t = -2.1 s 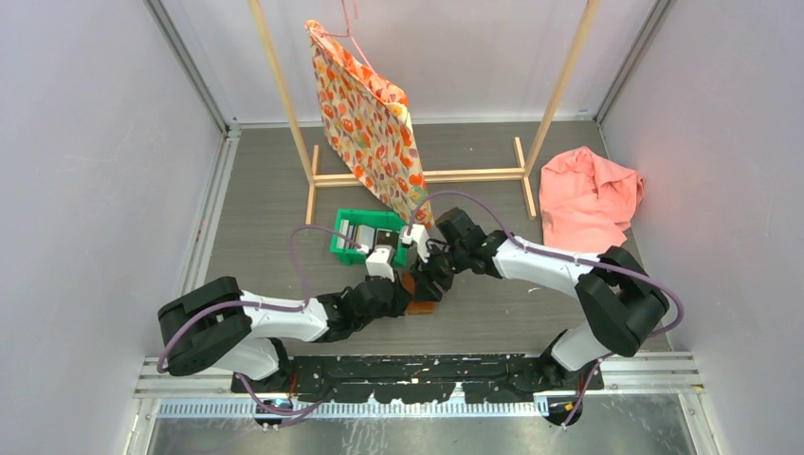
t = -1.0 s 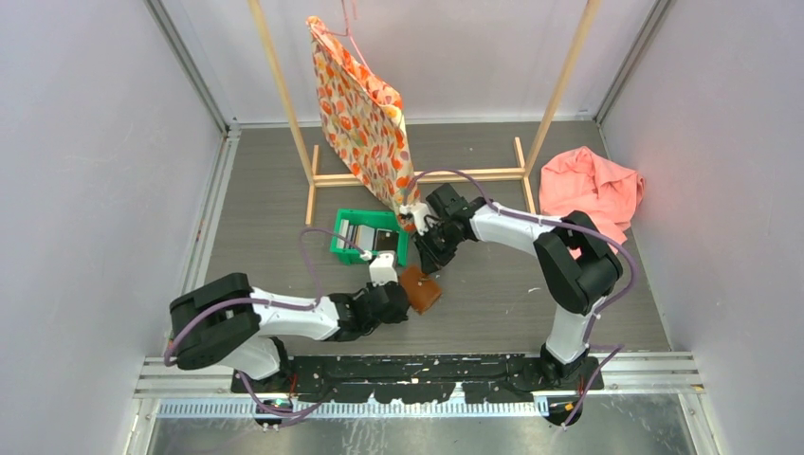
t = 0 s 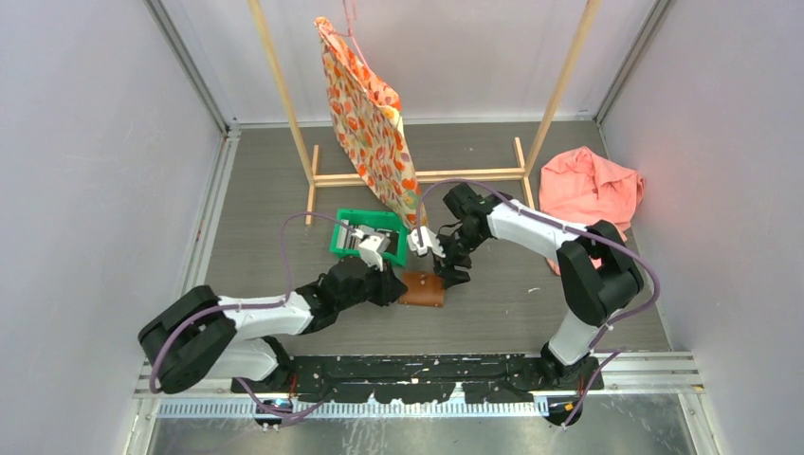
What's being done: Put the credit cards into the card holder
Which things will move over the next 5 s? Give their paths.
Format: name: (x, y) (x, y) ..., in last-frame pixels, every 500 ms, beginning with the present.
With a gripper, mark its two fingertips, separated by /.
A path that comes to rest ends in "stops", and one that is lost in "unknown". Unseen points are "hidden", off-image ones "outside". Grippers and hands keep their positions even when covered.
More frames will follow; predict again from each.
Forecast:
robot's right gripper: (442, 287)/(434, 266) (426, 285)/(421, 271) (424, 279)/(421, 271) (422, 275)/(422, 275) (425, 278)/(425, 277) (427, 282)/(427, 282) (426, 283)/(426, 282) (426, 283)/(426, 283) (427, 287)/(427, 286) (427, 291)/(427, 290) (427, 298)/(427, 297)

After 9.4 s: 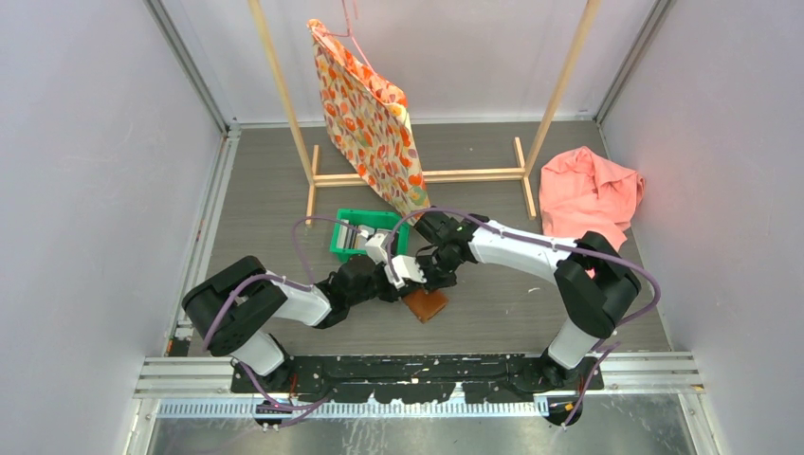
robot's left gripper: (415, 284)/(416, 284) (416, 284)/(416, 284) (416, 284)/(416, 284) (416, 284)/(416, 284) (416, 284)/(416, 284) (415, 284)/(416, 284) (415, 284)/(416, 285) (415, 285)/(415, 285) (414, 285)/(415, 285) (409, 284)/(411, 285) (387, 263)/(407, 270)
robot's right gripper: (429, 290)/(428, 290) (428, 292)/(428, 292) (427, 294)/(426, 293) (426, 295)/(426, 294) (426, 295)/(426, 295) (426, 296)/(425, 295) (425, 296)/(425, 295) (425, 297)/(425, 297) (425, 304)/(425, 303) (432, 317)/(421, 300) (464, 267)/(464, 237)

